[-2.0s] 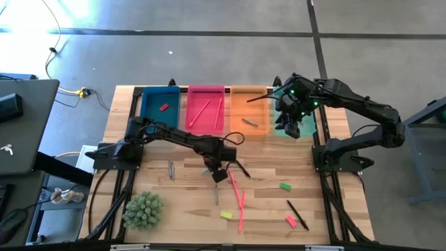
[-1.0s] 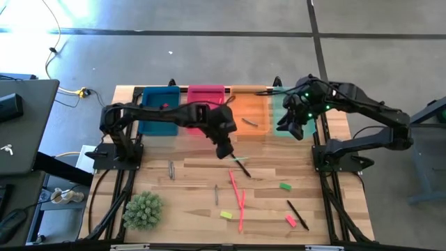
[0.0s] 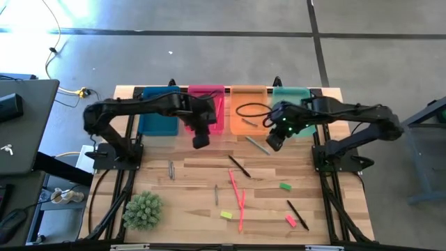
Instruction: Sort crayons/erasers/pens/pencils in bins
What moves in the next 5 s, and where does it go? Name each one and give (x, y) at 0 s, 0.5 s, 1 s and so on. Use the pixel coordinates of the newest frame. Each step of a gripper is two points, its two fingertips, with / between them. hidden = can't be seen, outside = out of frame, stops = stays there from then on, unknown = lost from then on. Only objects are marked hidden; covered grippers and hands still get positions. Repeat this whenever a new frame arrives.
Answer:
robot's left gripper: (209, 134)/(209, 134) (198, 137)/(198, 137) stops
robot's right gripper: (268, 139)/(271, 135) (273, 144)/(276, 140) (274, 150)/(277, 146) (263, 150)/(267, 146) (262, 154)/(268, 148) (261, 155)/(266, 150) (264, 155)/(266, 153) (266, 155)/(267, 155) (268, 158)/(268, 157) (271, 148)/(271, 148) (293, 116)/(293, 116)

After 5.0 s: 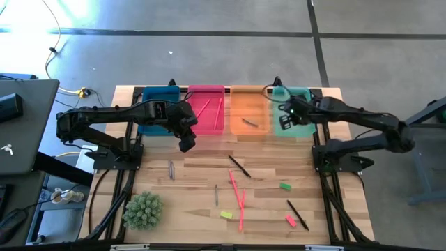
gray crayon: (173, 171) (173, 171) (173, 171) (173, 171) (173, 171) (173, 171) (173, 171) (173, 171) hidden hidden (193, 175)
robot's left gripper: (196, 137)/(196, 137) (196, 137)/(196, 137) (194, 139)/(194, 139) (185, 142)/(186, 142) (175, 149)/(180, 151) (167, 159)/(172, 161) (163, 165)/(168, 165) (164, 167)/(170, 167) (165, 168)/(171, 168) (166, 170)/(170, 170) (169, 170)/(169, 170)

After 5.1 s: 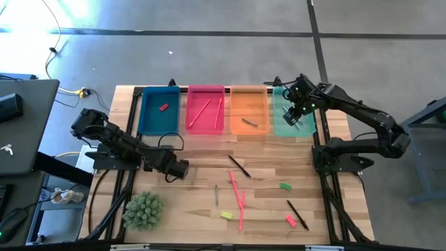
gray crayon: hidden hidden hidden (212, 138) (213, 136) (214, 135) (215, 132) (216, 130) (217, 128) hidden hidden
gray crayon: (193, 175) (202, 176) (207, 178) (211, 179) (213, 179) stops
robot's left gripper: (169, 170)/(170, 170) (188, 156)/(188, 156) (211, 137)/(211, 137) (216, 129)/(216, 129) (218, 127)/(218, 127) (218, 127)/(218, 127) (218, 124)/(218, 124) (218, 121)/(218, 121) (217, 119)/(218, 121) (212, 121)/(215, 125) (208, 125)/(211, 129)
robot's right gripper: (289, 115)/(293, 111) (272, 132)/(274, 128) (255, 133)/(256, 129) (239, 134)/(240, 130) (223, 135)/(224, 132) (215, 136)/(216, 133) (214, 130)/(216, 127) (215, 128)/(215, 128) (216, 129)/(216, 129) (230, 120)/(230, 120) (249, 115)/(249, 115)

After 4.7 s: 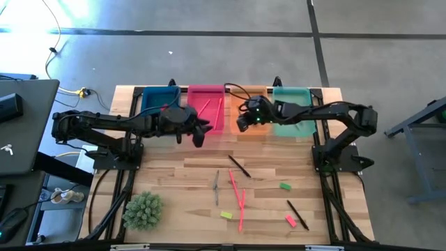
robot's left gripper: (210, 123)/(213, 127) (208, 125)/(211, 129) (207, 124)/(210, 128) (207, 123)/(210, 128) (201, 127)/(204, 132) (192, 129)/(196, 133) stops
robot's right gripper: (239, 117)/(240, 117) (252, 111)/(252, 111) (254, 117)/(254, 117) (254, 124)/(255, 122) (248, 123)/(252, 120) (241, 138)/(245, 134) (242, 153)/(246, 150) (243, 168)/(247, 165) (242, 172)/(246, 169) (244, 175)/(248, 172) (248, 173)/(249, 172)

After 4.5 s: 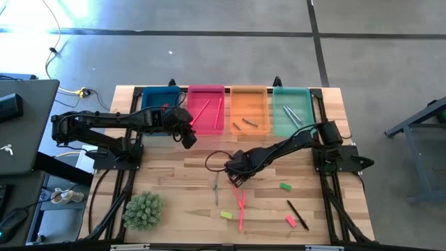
black pen: (240, 167) hidden hidden hidden (261, 125) (278, 106) hidden hidden hidden hidden hidden
robot's left gripper: (193, 128)/(196, 132) (193, 127)/(196, 132) (192, 128)/(195, 132) (193, 128)/(195, 132) (192, 128)/(196, 132) (192, 128)/(196, 132) (192, 128)/(196, 132) (192, 128)/(196, 131) (193, 128)/(198, 130) (198, 133)/(203, 135) (199, 139)/(203, 140)
robot's right gripper: (244, 175)/(248, 172) (248, 173)/(249, 172) (249, 172)/(250, 172) (251, 162)/(251, 161) (268, 134)/(269, 133) (293, 110)/(294, 109) (302, 112)/(303, 112) (291, 116)/(291, 116) (290, 119)/(291, 119) stops

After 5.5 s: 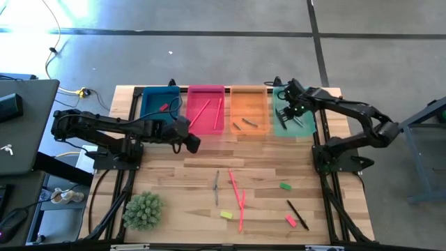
robot's left gripper: (194, 136)/(198, 139) (188, 134)/(191, 138) (185, 124)/(189, 128) (186, 124)/(189, 129) (187, 126)/(190, 130) (188, 132)/(191, 136) (189, 141)/(193, 145) (189, 142)/(193, 146) (189, 141)/(193, 145) (189, 141)/(193, 145) (189, 149)/(193, 153)
robot's right gripper: (286, 115)/(291, 113) (280, 112)/(285, 110) (273, 127)/(278, 124) (276, 154)/(280, 150) (281, 172)/(284, 168) (288, 186)/(290, 177) (288, 191)/(289, 183) (287, 190)/(289, 182) (285, 191)/(287, 184) stops

